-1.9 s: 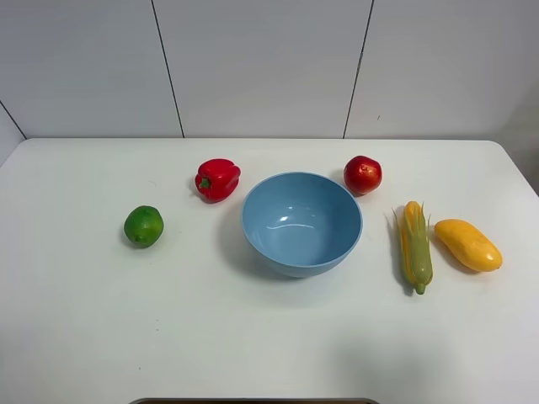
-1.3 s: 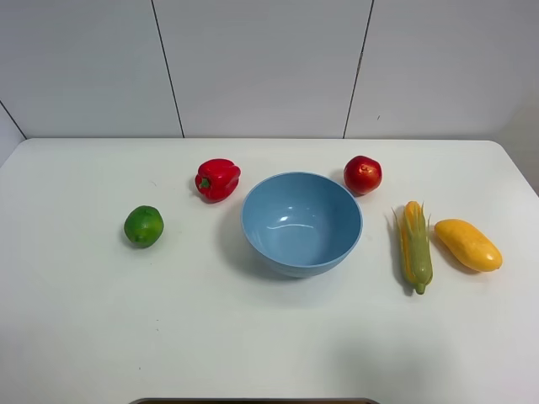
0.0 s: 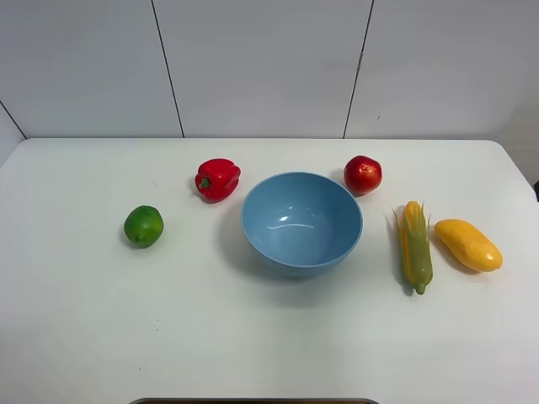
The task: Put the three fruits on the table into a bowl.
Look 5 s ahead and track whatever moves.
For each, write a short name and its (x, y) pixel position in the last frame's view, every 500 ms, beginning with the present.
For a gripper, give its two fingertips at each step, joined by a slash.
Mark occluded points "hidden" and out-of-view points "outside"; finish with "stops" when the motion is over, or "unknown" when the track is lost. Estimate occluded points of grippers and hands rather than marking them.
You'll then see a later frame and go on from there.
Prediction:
right gripper: outside (464, 208)/(534, 194) (436, 214)/(494, 200) (442, 224)/(499, 215) (446, 237)/(500, 230) (443, 243)/(495, 234) (442, 248)/(489, 238) (441, 248)/(488, 237) (441, 246)/(488, 234) (440, 252)/(487, 241) (445, 251)/(486, 240)

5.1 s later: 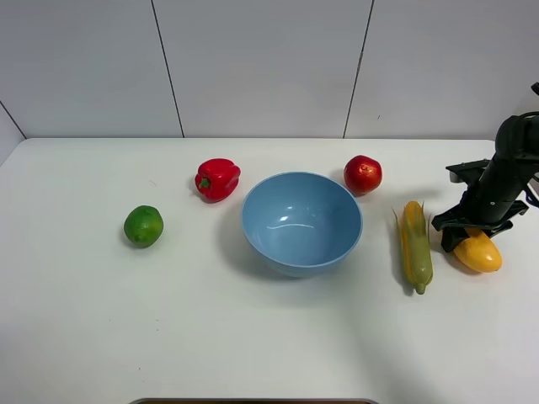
yellow mango: (471, 246) (471, 244) (480, 216) (454, 170) (363, 140) (303, 175) (297, 198) (292, 222) (301, 236) stops
right gripper: (446, 251)/(486, 239) (446, 249)/(486, 238) (453, 219)/(497, 208) (426, 172)/(473, 160) (338, 150)/(380, 133) (281, 185)/(319, 164) (275, 198)/(318, 173) (270, 211)/(317, 182) (270, 207)/(320, 176) (285, 177)/(335, 151) (312, 144)/(360, 125)

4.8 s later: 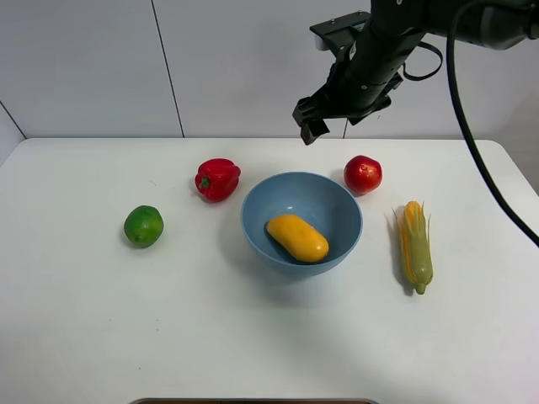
right gripper: (307, 143)/(354, 123) (320, 145)/(370, 128) (334, 148)/(386, 134) (348, 150)/(402, 139) (350, 160)/(400, 157) (345, 171)/(394, 168) (342, 178)/(389, 175) (339, 180)/(386, 177) (337, 183)/(384, 180) stops

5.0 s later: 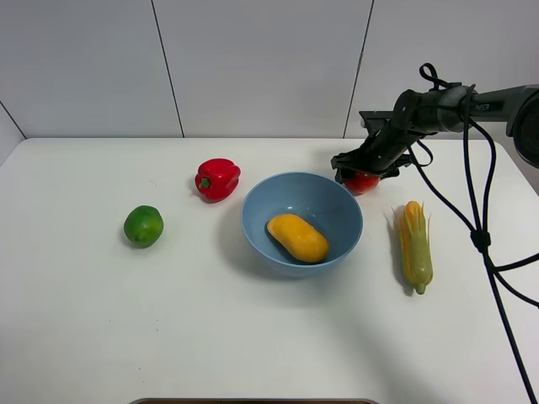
yellow mango: (298, 237) (298, 237) (298, 237) (298, 237) (298, 237) (298, 237) (302, 237) (296, 240) (290, 244) stops
red pomegranate: (361, 175) (361, 175) (355, 161) (349, 147) (338, 145) (317, 168) (310, 191) (313, 206) (315, 217) stops
right gripper: (339, 183)/(380, 180) (339, 184)/(380, 180) (330, 172)/(374, 164) (320, 160)/(369, 147) (307, 162)/(359, 143) (287, 192)/(336, 166) (286, 200)/(333, 174) (291, 191)/(340, 165) (302, 170)/(356, 142) (338, 113)/(405, 86) (400, 156)/(464, 152)

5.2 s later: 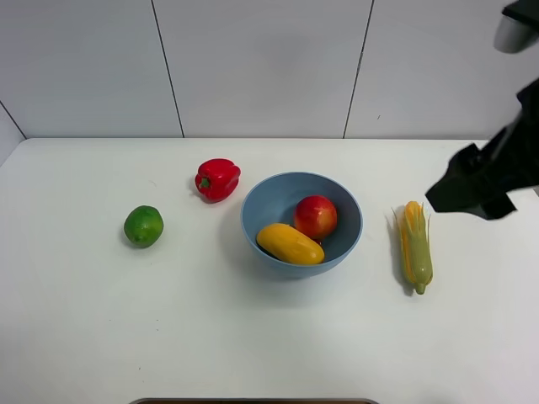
left gripper: outside outside outside outside outside outside outside outside outside (45, 173)/(107, 168) (84, 192)/(139, 193)

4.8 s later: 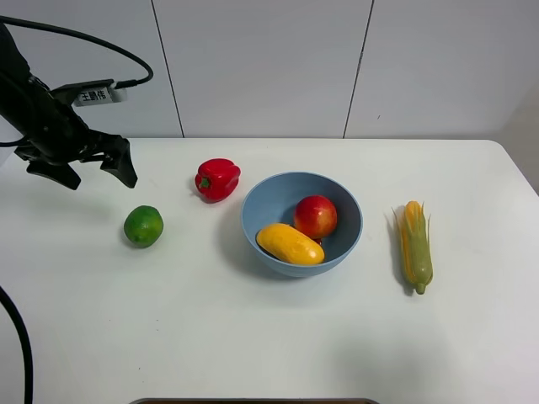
green lime: (143, 226) (143, 226) (143, 226) (143, 226) (141, 226) (137, 224) (136, 225) (134, 228) (134, 196) (161, 179) (222, 181)
left gripper: (77, 187)/(133, 186) (98, 204)/(152, 207) (114, 218)/(165, 224) (120, 229)/(168, 235) (122, 231)/(164, 237) (120, 231)/(159, 239) (119, 232)/(157, 240) (117, 234)/(156, 243) (117, 204)/(161, 207) (148, 185)/(190, 189) (220, 180)/(249, 193)

